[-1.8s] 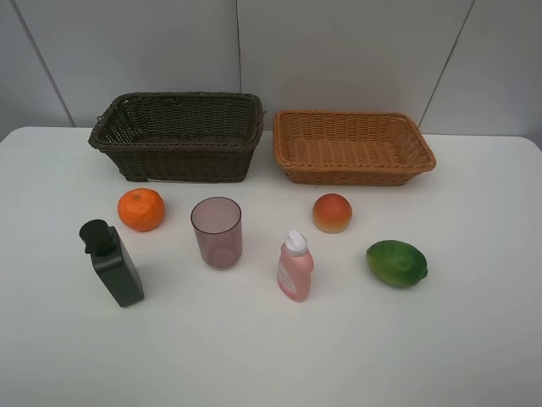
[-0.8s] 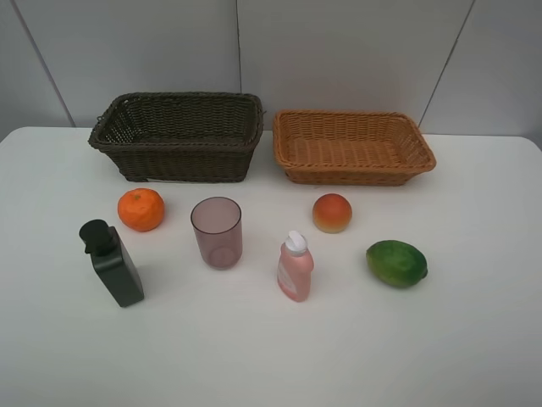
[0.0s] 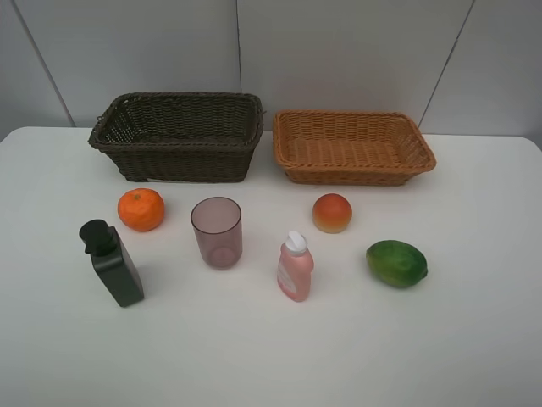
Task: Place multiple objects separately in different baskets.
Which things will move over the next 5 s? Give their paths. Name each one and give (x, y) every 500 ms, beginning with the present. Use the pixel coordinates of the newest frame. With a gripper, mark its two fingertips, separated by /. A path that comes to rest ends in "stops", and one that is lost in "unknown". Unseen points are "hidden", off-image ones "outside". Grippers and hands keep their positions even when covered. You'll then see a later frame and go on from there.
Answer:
black robot gripper: outside outside outside outside (527, 188)/(540, 174) (423, 168)/(462, 157) (319, 148)/(383, 140) (318, 193)/(375, 180) (309, 212)/(363, 197) (305, 216)/(356, 200) (307, 221)/(355, 203)

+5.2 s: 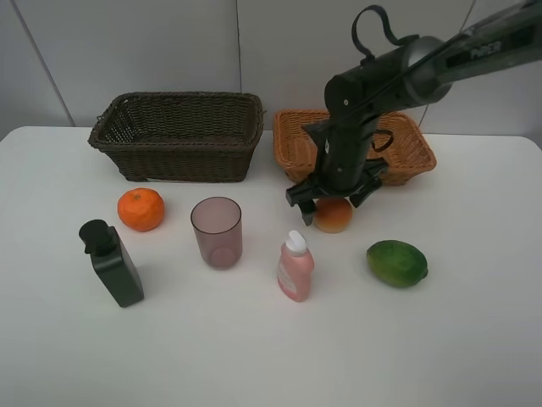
red-orange peach: (332, 213) (334, 213) (334, 213) (334, 214) (334, 214) (343, 208) (363, 203) (372, 165) (377, 132) (373, 133) (370, 134)
black robot gripper: (308, 225)/(356, 207) (311, 231)/(357, 212) (312, 230)/(354, 212) (317, 230)/(351, 214) (317, 230)/(351, 214) (326, 225)/(362, 208) (343, 220)/(383, 202) (350, 180)/(394, 163) (354, 145)/(398, 129) (355, 147)/(393, 131) (355, 148)/(387, 133)

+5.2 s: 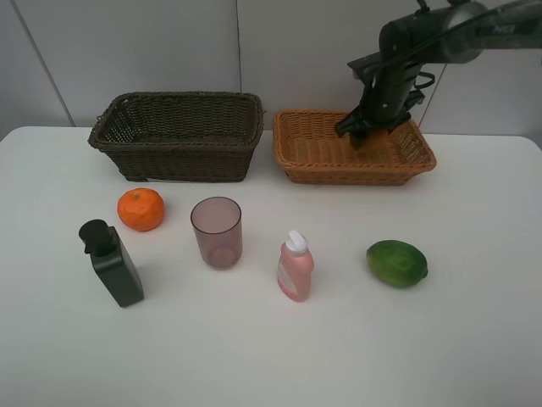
red-orange peach: (368, 134) hidden hidden (357, 132) stops
black robot gripper: (356, 148)/(385, 134) (349, 152)/(390, 135) (352, 138)/(398, 121) (369, 133)/(418, 113) (400, 156)/(452, 132) (407, 220)/(455, 186) (394, 256)/(427, 221) (389, 274)/(418, 238) (384, 282)/(413, 244) (382, 291)/(411, 251) (383, 296)/(409, 257)

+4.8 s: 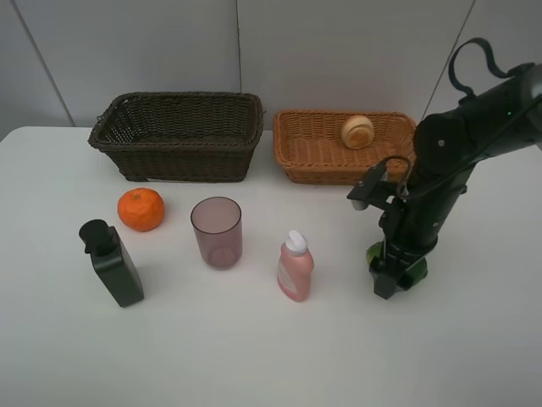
green mango: (396, 263) (397, 264) (397, 265) (397, 265) (397, 261) (400, 232) (392, 205) (366, 132) (348, 118) (378, 110) (392, 109)
black robot gripper: (382, 298)/(410, 257) (384, 294)/(408, 259) (385, 293)/(407, 259) (385, 293)/(407, 259) (384, 290)/(407, 256) (386, 261)/(410, 227) (377, 234)/(403, 201) (347, 159)/(379, 131) (332, 142)/(360, 118) (361, 133)/(390, 111) (375, 131)/(404, 110)

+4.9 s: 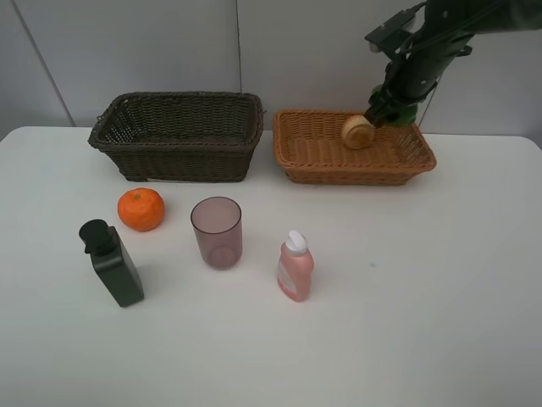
green mango: (394, 105) (385, 126) (383, 129) (384, 137) stops
black robot gripper: (376, 127)/(406, 107) (368, 148)/(397, 126) (364, 149)/(395, 129) (358, 148)/(403, 125) (360, 140)/(403, 115) (356, 144)/(398, 119) (338, 159)/(383, 132) (299, 191)/(353, 157) (261, 222)/(323, 183) (263, 245)/(324, 205) (264, 261)/(324, 220)

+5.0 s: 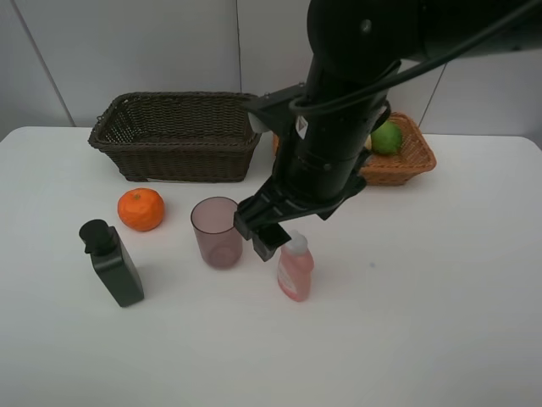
pink bottle with white cap: (295, 267) (295, 267) (295, 267) (295, 267) (295, 267) (295, 267) (295, 267) (296, 267) (296, 267) (297, 253) (298, 238)
black robot gripper: (264, 260)/(324, 220) (267, 269)/(324, 227) (270, 277)/(323, 235) (272, 282)/(323, 242) (270, 284)/(321, 244) (272, 290)/(322, 250) (274, 292)/(321, 254) (287, 283)/(308, 265) (286, 283)/(308, 265) (287, 269)/(310, 251) (288, 255)/(312, 236)

